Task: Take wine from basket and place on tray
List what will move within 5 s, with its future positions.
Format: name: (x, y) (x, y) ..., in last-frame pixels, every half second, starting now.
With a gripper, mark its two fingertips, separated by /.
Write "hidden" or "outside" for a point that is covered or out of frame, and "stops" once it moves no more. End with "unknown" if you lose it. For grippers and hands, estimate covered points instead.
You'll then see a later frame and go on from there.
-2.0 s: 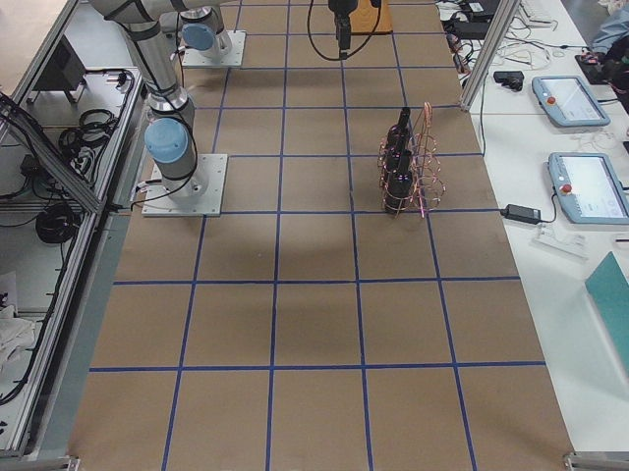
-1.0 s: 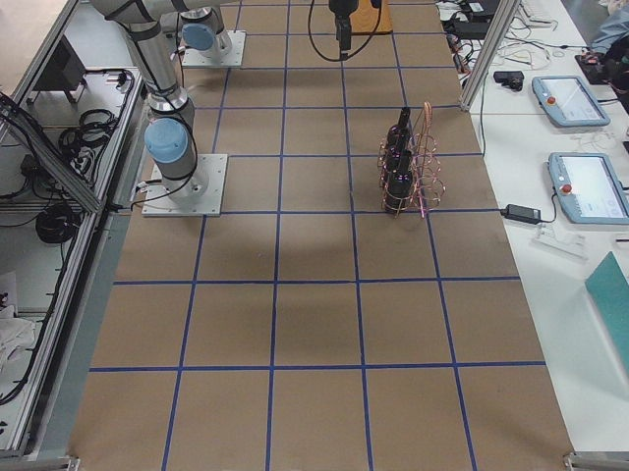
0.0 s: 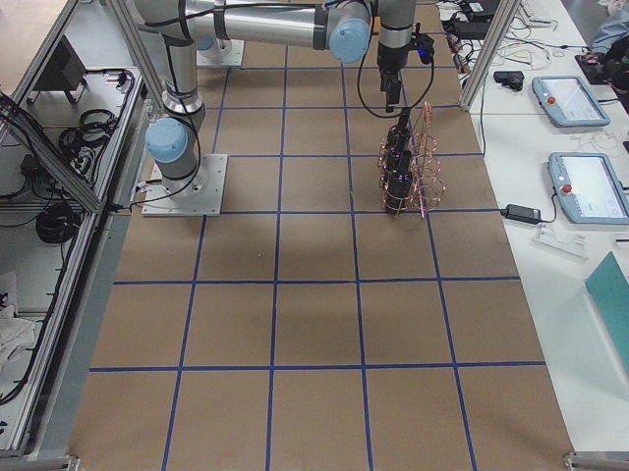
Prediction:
dark wine bottle: (396, 165) (396, 165) (396, 165) (396, 165) (390, 152) (383, 139) (376, 126) (351, 113) (322, 101) (311, 92) (313, 84)
robot's right gripper: (380, 85)/(384, 104) (397, 113)/(404, 133) (400, 121)/(407, 143) (400, 128)/(405, 146) (400, 135)/(402, 142) (399, 114)/(401, 121) (377, 86)/(379, 94) (333, 81)/(333, 88) (313, 68)/(312, 74) (312, 61)/(312, 67) (312, 52)/(312, 58)

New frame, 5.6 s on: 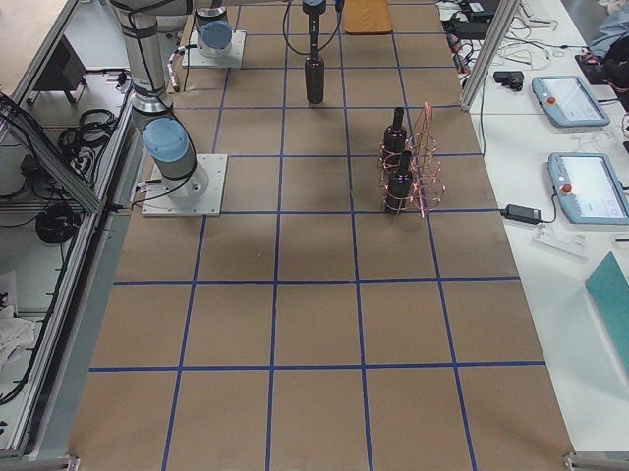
robot's left gripper: outside outside outside outside outside outside outside/(329, 8) (321, 16)/(315, 28) (315, 32)/(308, 45) (315, 43)/(307, 56) (310, 51)/(305, 60)
robot's right gripper: (314, 45)/(314, 50) (312, 47)/(312, 52) (312, 46)/(312, 52) (315, 37)/(315, 51) (330, 38)/(331, 54) (347, 58)/(351, 77) (351, 46)/(354, 65) (342, 38)/(343, 57) (340, 37)/(342, 55) (342, 34)/(344, 53) (346, 32)/(348, 51)

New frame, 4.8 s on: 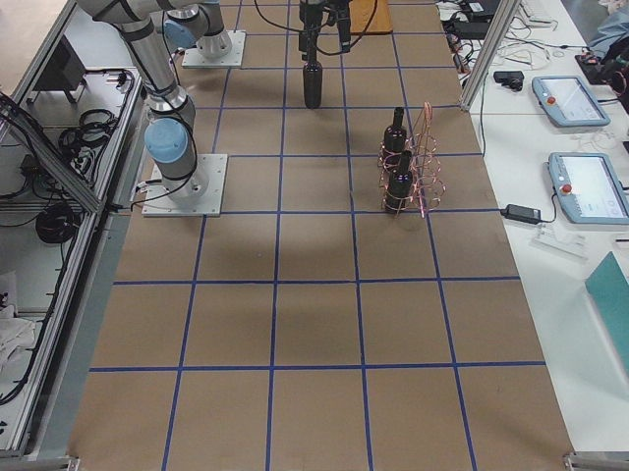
dark wine bottle: (313, 80) (313, 80) (313, 80) (313, 80) (313, 80) (313, 80) (330, 53) (349, 25) (366, 2) (373, 0) (373, 0)
robot's left gripper: (313, 47)/(305, 59) (309, 53)/(306, 59) (309, 53)/(309, 53) (311, 43)/(305, 53) (318, 44)/(310, 57) (315, 50)/(311, 56) (322, 39)/(319, 44) outside outside outside outside

